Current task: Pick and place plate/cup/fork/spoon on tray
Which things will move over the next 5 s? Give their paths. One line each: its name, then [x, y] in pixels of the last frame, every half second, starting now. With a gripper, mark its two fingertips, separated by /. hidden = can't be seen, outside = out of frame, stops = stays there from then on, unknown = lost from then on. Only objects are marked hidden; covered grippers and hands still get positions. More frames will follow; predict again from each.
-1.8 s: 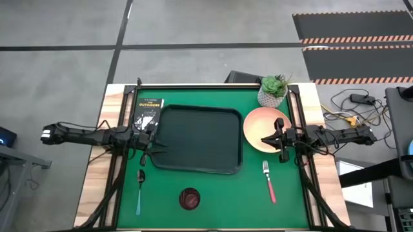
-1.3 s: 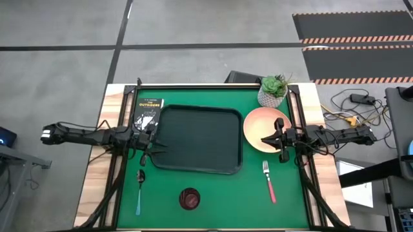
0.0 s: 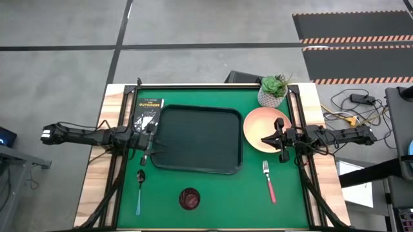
robot's left gripper: [167, 147]/[166, 151] [166, 143]/[165, 147] [154, 134]/[154, 138] [150, 114]/[151, 118] [153, 107]/[154, 110] [156, 108]/[157, 112] stops
robot's right gripper: [260, 142]/[260, 142] [263, 137]/[263, 137] [263, 133]/[263, 132] [256, 130]/[256, 130] [241, 132]/[241, 132] [251, 149]/[251, 149] [250, 151]/[250, 150] [251, 150]/[252, 144] [252, 149]/[253, 144] [252, 147]/[252, 147] [253, 145]/[253, 145]

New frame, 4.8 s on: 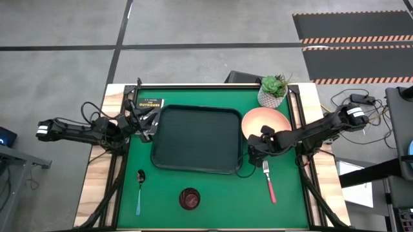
peach plate: [266, 130] [261, 126] [232, 121] [214, 129] [196, 137] stops
robot's left gripper: [155, 108]/[157, 112] [155, 108]/[157, 112] [155, 108]/[157, 112] [155, 108]/[157, 112] [155, 108]/[157, 112] [155, 108]/[157, 112] [155, 108]/[157, 112] [156, 108]/[157, 112] [158, 110]/[159, 114] [175, 120]/[176, 124] [194, 139]/[195, 143]
robot's right gripper: [253, 146]/[253, 146] [251, 143]/[251, 143] [229, 144]/[229, 144] [208, 155]/[208, 155] [201, 159]/[201, 159] [201, 160]/[201, 160] [202, 159]/[202, 158] [207, 159]/[207, 154] [210, 158]/[210, 154] [220, 149]/[219, 145] [232, 144]/[232, 141]

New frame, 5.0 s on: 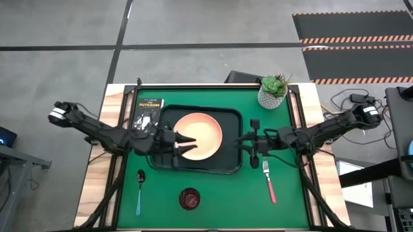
dark red cup: [190, 198] [190, 198] [190, 198] [190, 198] [189, 198] [188, 197] [184, 176] [176, 123] [170, 115] stops
robot's left gripper: [194, 139]/[195, 143] [200, 170]/[201, 174] [190, 200]/[191, 205] [189, 208]/[190, 216] [188, 207]/[188, 216] [187, 211]/[187, 211] [183, 188]/[183, 188] [176, 128]/[176, 128] [167, 114]/[167, 114] [169, 116]/[169, 116] [172, 115]/[172, 116]

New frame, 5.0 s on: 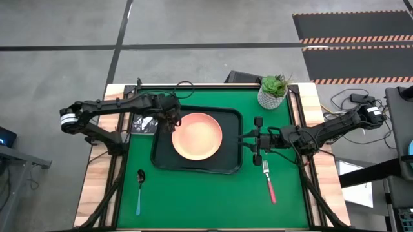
fork with pink handle: [269, 182] [269, 182] [269, 182] [269, 182] [269, 182] [269, 182] [271, 183] [254, 171] [235, 158] [226, 159] [222, 157]
robot's left gripper: [172, 115]/[172, 116] [170, 111]/[171, 114] [185, 129]/[186, 132] [186, 150]/[186, 153] [186, 150]/[186, 154] [186, 150]/[186, 154] [188, 152]/[187, 155] [201, 160]/[200, 164] [213, 158]/[213, 162] [221, 153]/[221, 164] [225, 155]/[226, 160]
robot's right gripper: [236, 141]/[236, 138] [235, 142]/[235, 139] [240, 177]/[239, 175] [260, 190]/[261, 188] [269, 181]/[272, 178] [266, 183]/[271, 179] [268, 181]/[268, 181] [247, 166]/[247, 166] [231, 156]/[231, 155] [223, 157]/[224, 157] [221, 153]/[221, 153]

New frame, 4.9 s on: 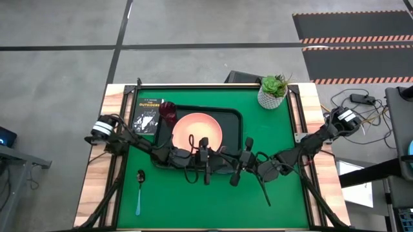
fork with pink handle: [222, 157] [222, 157] [222, 164] [222, 166] [221, 164] [216, 158] [204, 145] [195, 141] [194, 144] stops
robot's left gripper: [225, 155]/[226, 163] [225, 158]/[225, 159] [225, 170]/[225, 171] [225, 167]/[225, 169] [225, 166]/[224, 168] [220, 161]/[219, 168] [201, 143]/[201, 151] [195, 144]/[195, 151] [187, 135]/[188, 143] [187, 140]/[188, 147] [192, 141]/[191, 147]
robot's right gripper: [221, 153]/[221, 153] [221, 153]/[221, 153] [221, 164]/[223, 156] [218, 161]/[218, 160] [217, 158]/[217, 158] [218, 154]/[218, 154] [220, 144]/[220, 144] [223, 145]/[223, 145] [215, 139]/[215, 139] [221, 134]/[221, 134] [228, 129]/[228, 129]

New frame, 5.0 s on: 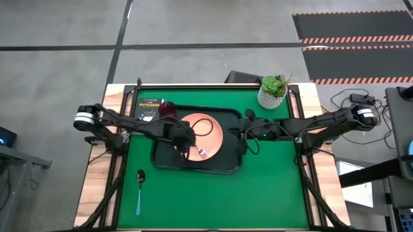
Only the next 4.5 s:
robot's left gripper: [192, 141]/[191, 147] [198, 139]/[196, 146] [197, 140]/[196, 145] [198, 142]/[198, 142] [201, 142]/[201, 142] [204, 137]/[202, 144] [204, 139]/[203, 145] [203, 141]/[203, 142] [206, 135]/[206, 135] [203, 140]/[203, 140]

